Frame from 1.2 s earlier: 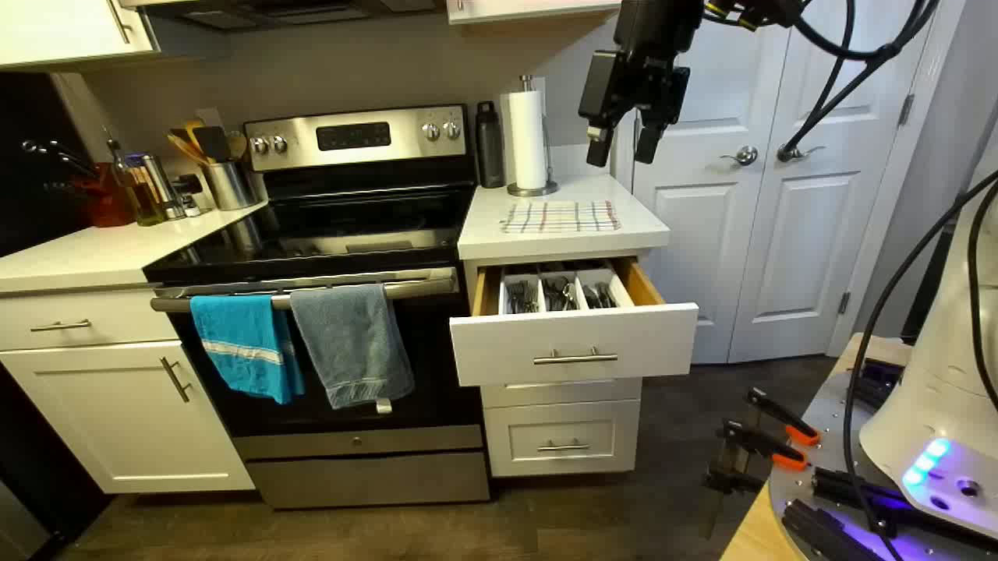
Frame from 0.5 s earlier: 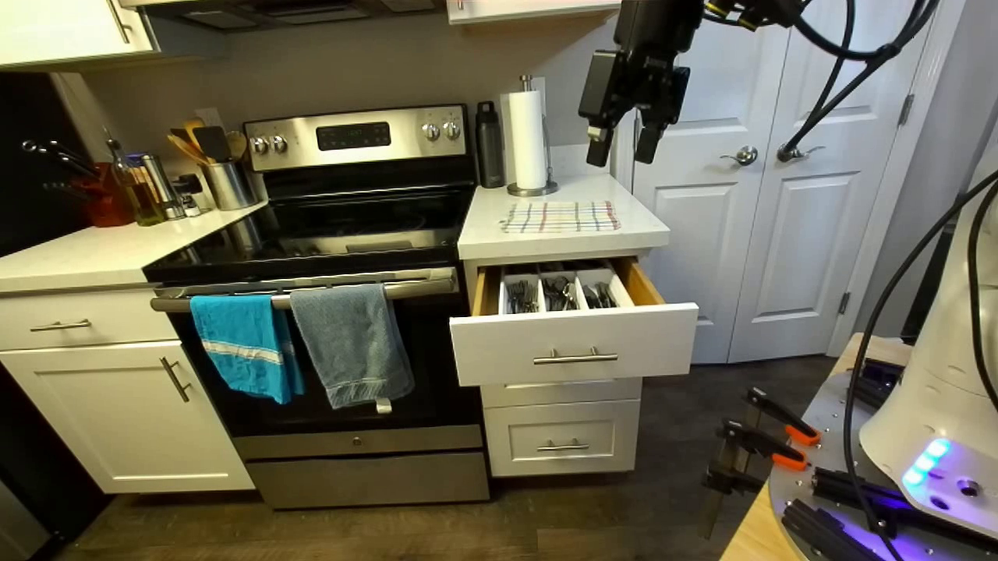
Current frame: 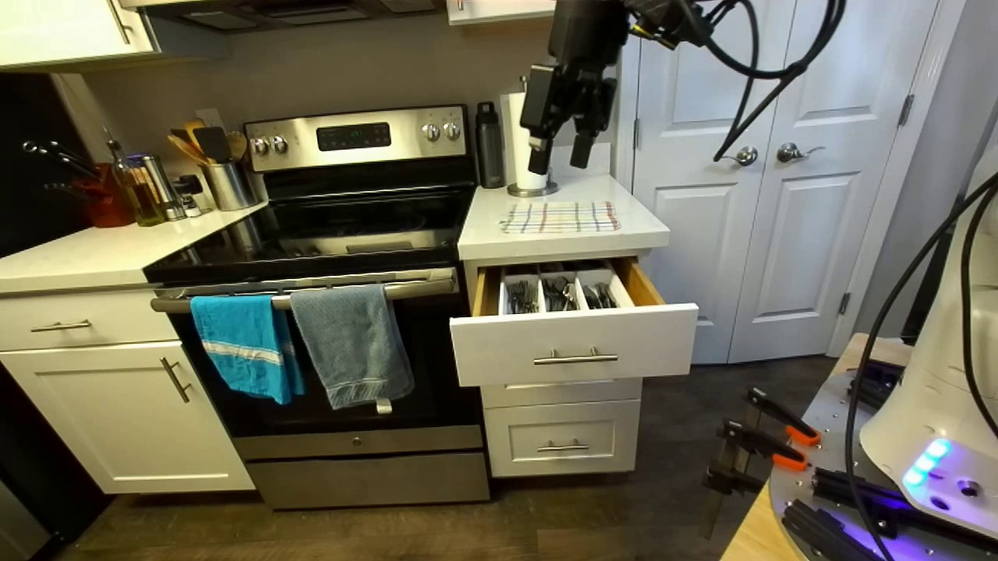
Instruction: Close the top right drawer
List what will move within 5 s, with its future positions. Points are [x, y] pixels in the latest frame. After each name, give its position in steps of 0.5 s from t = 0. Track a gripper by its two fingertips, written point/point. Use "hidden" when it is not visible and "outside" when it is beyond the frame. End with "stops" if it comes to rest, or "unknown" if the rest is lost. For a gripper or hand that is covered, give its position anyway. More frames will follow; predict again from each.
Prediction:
gripper: [578, 167]/[539, 173] [487, 178]/[462, 192] [463, 217]/[454, 232] [467, 245]/[462, 259] [466, 244]/[461, 258] [463, 255]/[458, 270] [463, 303]/[461, 321] [475, 327]/[472, 347] [486, 344]/[483, 364] [488, 331]/[486, 353] [494, 316]/[492, 338]

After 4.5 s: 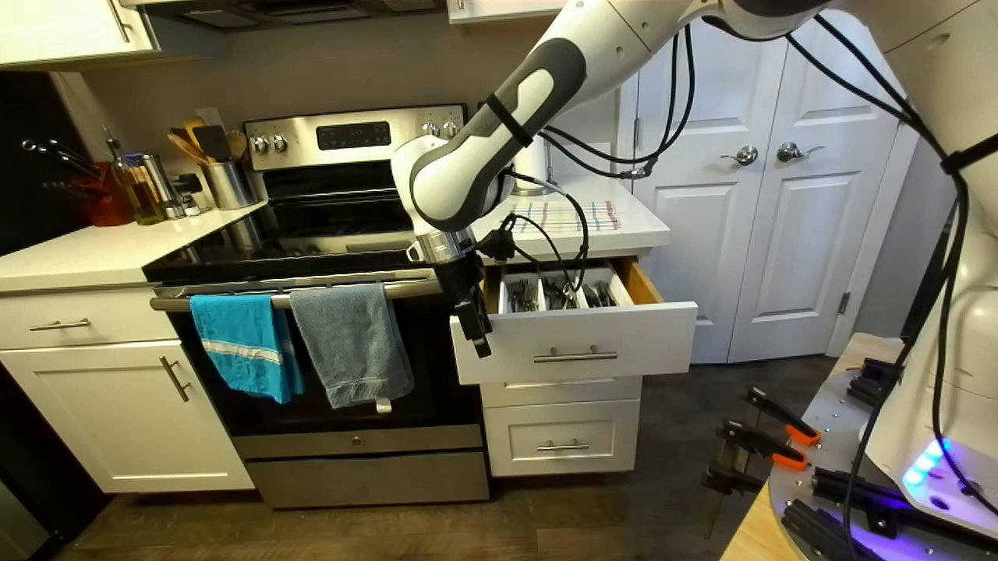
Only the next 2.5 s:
white cutlery drawer with metal handle: [572, 321] [570, 316] [568, 310] [564, 300] [560, 290] [559, 287]
gripper: [488, 333]/[486, 355] [493, 316]/[492, 339] [504, 307]/[501, 328] [512, 278]/[504, 296] [476, 271]/[461, 281] [452, 296]/[439, 308]

